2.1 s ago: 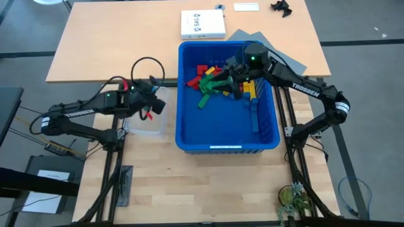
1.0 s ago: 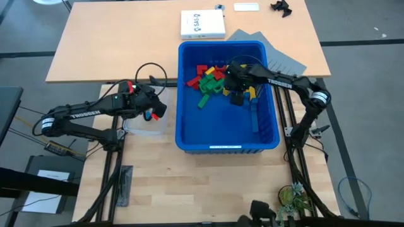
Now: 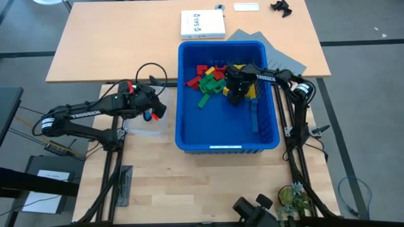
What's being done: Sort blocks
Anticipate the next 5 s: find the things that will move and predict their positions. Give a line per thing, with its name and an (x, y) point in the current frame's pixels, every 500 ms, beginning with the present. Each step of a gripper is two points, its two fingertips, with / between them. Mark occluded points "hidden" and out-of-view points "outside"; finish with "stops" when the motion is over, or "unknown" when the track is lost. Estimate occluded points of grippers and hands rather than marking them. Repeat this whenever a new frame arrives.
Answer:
small blue block: hidden hidden (215, 81) (209, 81) (204, 85) (200, 88) (180, 92) (157, 95) hidden (157, 123) (157, 123)
robot's left gripper: (148, 94)/(160, 100) (153, 91)/(164, 98) (181, 81)/(189, 92) (201, 79)/(209, 92) (205, 80)/(211, 91) (205, 82)/(209, 88) (184, 85)/(189, 90) (149, 99)/(155, 102) (147, 103)/(157, 108) (151, 100)/(161, 106) (151, 100)/(161, 106)
robot's right gripper: (239, 98)/(241, 96) (236, 88)/(236, 88) (223, 81)/(223, 81) (211, 81)/(211, 81) (206, 86)/(206, 86) (205, 88)/(205, 87) (217, 80)/(219, 75) (225, 86)/(229, 77) (227, 91)/(231, 84) (228, 97)/(233, 93) (231, 101)/(234, 96)

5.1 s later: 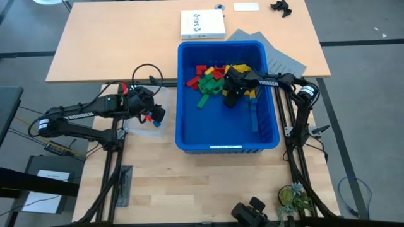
small blue block: hidden hidden (219, 108) (214, 118) (212, 122) (211, 120) (201, 105) (179, 84) hidden (154, 122) (154, 122)
yellow block: (226, 90) (224, 90) (224, 90) (224, 90) (224, 90) (224, 90) (224, 90) (224, 90) (224, 91) (227, 93) (233, 97)
robot's left gripper: (152, 100)/(161, 106) (156, 93)/(166, 100) (192, 92)/(196, 105) (215, 111)/(216, 124) (218, 119)/(217, 130) (218, 121)/(218, 125) (209, 101)/(211, 105) (167, 83)/(171, 85) (147, 96)/(155, 99) (146, 95)/(158, 100) (147, 95)/(158, 100)
robot's right gripper: (230, 101)/(234, 96) (229, 101)/(231, 97) (221, 105)/(220, 101) (216, 123)/(215, 120) (215, 127)/(213, 124) (214, 128)/(212, 124) (222, 101)/(220, 93) (227, 79)/(230, 71) (222, 79)/(226, 74) (224, 87)/(227, 83) (222, 80)/(225, 76)

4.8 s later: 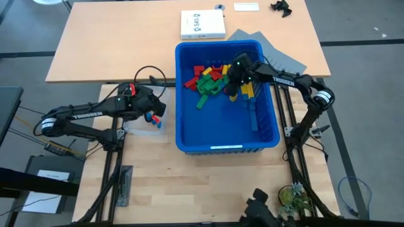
small blue block: hidden hidden hidden hidden hidden hidden (221, 88) (210, 92) (200, 100) (196, 104) (193, 102)
yellow block: (233, 96) (233, 98) (233, 100) (235, 101) (236, 103) (235, 105) stops
robot's left gripper: (146, 95)/(158, 100) (148, 94)/(159, 99) (148, 94)/(159, 99) (149, 93)/(161, 98) (150, 93)/(162, 98) (151, 92)/(162, 98) (161, 90)/(171, 97) (184, 87)/(191, 99) (200, 94)/(204, 105) (201, 96)/(206, 105) (199, 96)/(202, 102)
robot's right gripper: (227, 85)/(230, 81) (222, 84)/(226, 79) (227, 91)/(231, 87) (223, 95)/(227, 88) (226, 98)/(228, 92) (224, 96)/(225, 92) (223, 88)/(224, 84) (209, 97)/(209, 93) (202, 103)/(201, 99) (199, 105)/(198, 101) (199, 104)/(197, 98)

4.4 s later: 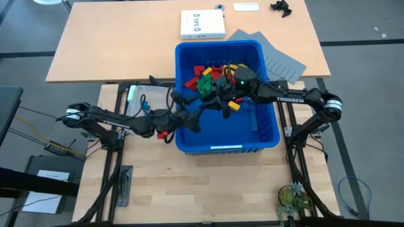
small blue block: (196, 105) (193, 103) (190, 101) (188, 99) hidden hidden hidden hidden hidden hidden hidden
long blue block: (252, 104) (252, 104) (252, 104) (252, 104) (252, 104) (252, 104) hidden hidden hidden hidden (219, 92)
robot's left gripper: (201, 95)/(206, 105) (201, 97)/(204, 103) (189, 91)/(195, 96) (187, 93)/(191, 98) (161, 90)/(166, 95) (152, 101)/(159, 107) (151, 99)/(162, 107) (151, 97)/(162, 106) (152, 98)/(162, 107) (158, 97)/(166, 107) (174, 89)/(181, 101)
robot's right gripper: (199, 105)/(198, 101) (199, 105)/(197, 100) (207, 91)/(205, 82) (211, 87)/(209, 77) (210, 86)/(210, 74) (221, 97)/(222, 84) (240, 104)/(242, 92) (252, 107)/(251, 96) (253, 102)/(252, 98) (242, 97)/(243, 92) (217, 94)/(218, 89)

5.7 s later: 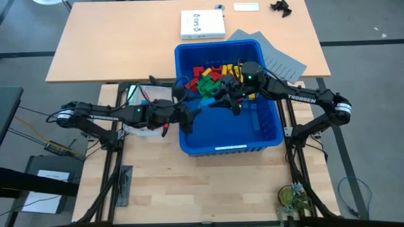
long blue block: (208, 102) (209, 98) (206, 104) (201, 97) (169, 89) (162, 93) (161, 99) (160, 105) stops
robot's left gripper: (201, 97)/(203, 110) (202, 99)/(204, 110) (206, 100)/(207, 107) (200, 93)/(203, 99) (169, 84)/(174, 88) (144, 98)/(150, 101) (137, 96)/(148, 100) (151, 85)/(162, 91) (159, 79)/(169, 87) stops
robot's right gripper: (209, 106)/(207, 102) (209, 102)/(207, 98) (207, 106)/(206, 102) (213, 89)/(210, 76) (219, 75)/(221, 63) (219, 83)/(222, 71) (227, 95)/(230, 82) (235, 105)/(236, 94) (241, 108)/(241, 97) (246, 111)/(246, 101) (244, 108)/(244, 106)

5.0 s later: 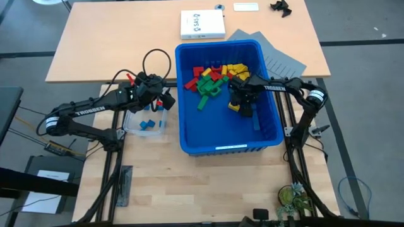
yellow block: (234, 107) (234, 108) (234, 108) (233, 108) (232, 110) (231, 111) (231, 113) (231, 115) stops
robot's left gripper: (161, 80)/(171, 89) (161, 80)/(171, 89) (163, 82)/(172, 90) (165, 82)/(174, 91) (167, 83)/(175, 92) (167, 84)/(176, 93) (167, 84)/(176, 93) (168, 83)/(177, 91) (175, 82)/(183, 91) (177, 85)/(185, 94) (177, 85)/(185, 94)
robot's right gripper: (244, 108)/(244, 106) (239, 103)/(239, 103) (242, 106)/(239, 100) (241, 108)/(238, 103) (237, 108)/(236, 106) (231, 107)/(230, 99) (228, 113)/(226, 104) (230, 110)/(229, 107) (228, 94)/(228, 93) (236, 104)/(242, 99) (236, 108)/(243, 103)

